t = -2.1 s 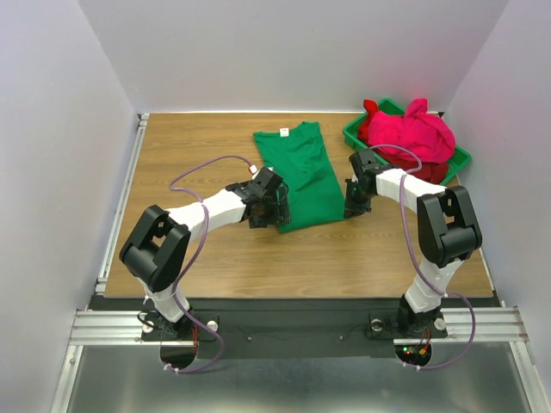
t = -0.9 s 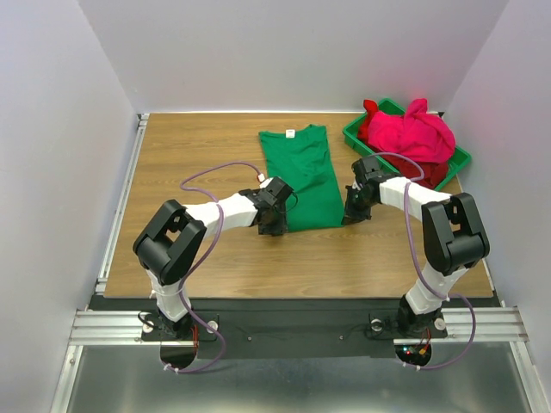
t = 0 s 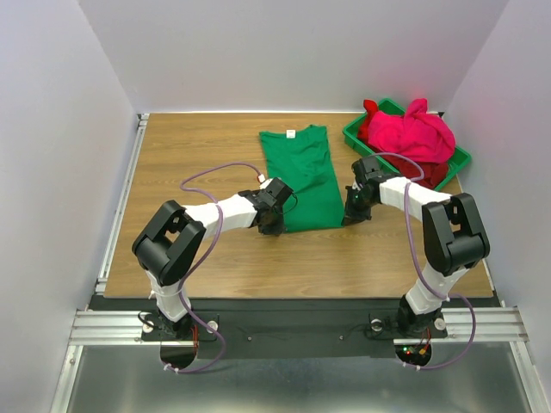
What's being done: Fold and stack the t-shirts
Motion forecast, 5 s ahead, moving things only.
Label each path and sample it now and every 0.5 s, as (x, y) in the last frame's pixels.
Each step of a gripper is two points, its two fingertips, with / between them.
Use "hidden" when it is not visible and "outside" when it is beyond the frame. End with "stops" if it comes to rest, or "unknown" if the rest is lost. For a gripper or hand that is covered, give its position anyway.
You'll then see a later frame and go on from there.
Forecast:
green t-shirt: (304, 179) (308, 184) (312, 205) (314, 216) (315, 213) (316, 207) (315, 199) (312, 193) (308, 187) (305, 180) (305, 180)
robot's left gripper: (278, 232)/(279, 232) (281, 229)/(282, 229) (283, 249)/(285, 249) (288, 254)/(289, 254) (285, 229)/(286, 229) (282, 214)/(283, 213) (277, 202)/(279, 201) (275, 196)/(276, 195) (270, 183)/(271, 183) (257, 152)/(279, 142) (254, 190)/(276, 179)
robot's right gripper: (345, 223)/(345, 223) (351, 223)/(351, 223) (358, 242)/(358, 242) (358, 224)/(358, 224) (351, 193)/(351, 193) (344, 175)/(344, 175) (337, 164)/(337, 164) (331, 155)/(331, 155) (326, 148)/(326, 148) (318, 133)/(343, 140) (322, 158)/(344, 161)

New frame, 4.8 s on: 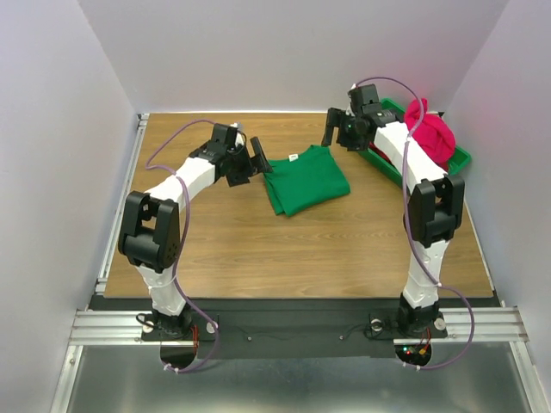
green t-shirt: (305, 180) (305, 180) (307, 180) (314, 182) (316, 182) (274, 182) (232, 188) (199, 184) (189, 176) (181, 170) (174, 167)
robot's left gripper: (250, 180)/(273, 170) (262, 193)/(282, 182) (263, 196)/(283, 185) (291, 192)/(310, 181) (302, 190)/(303, 190) (265, 186)/(268, 186) (215, 187)/(219, 188) (179, 183)/(183, 184) (168, 171)/(172, 172) (160, 168)/(164, 168) (131, 162)/(159, 162)
robot's right gripper: (322, 144)/(347, 148) (322, 172)/(342, 175) (322, 183)/(343, 185) (322, 184)/(342, 186) (322, 191)/(342, 192) (325, 190)/(348, 192) (326, 192)/(349, 194) (326, 197)/(349, 199) (325, 199)/(348, 202) stops

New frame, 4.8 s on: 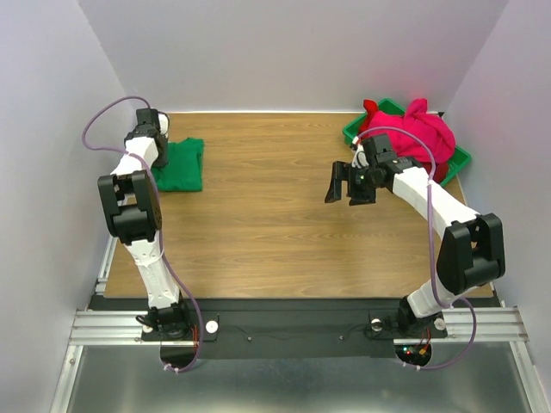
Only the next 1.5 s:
green t-shirt: (176, 166) (171, 167) (166, 169) (164, 169)
robot's left gripper: (151, 165)/(159, 166) (114, 152)/(143, 150) (160, 143)/(192, 138) (236, 197)/(265, 191)
robot's right gripper: (324, 201)/(347, 204) (324, 201)/(347, 203) (326, 187)/(350, 189) (332, 181)/(357, 182)

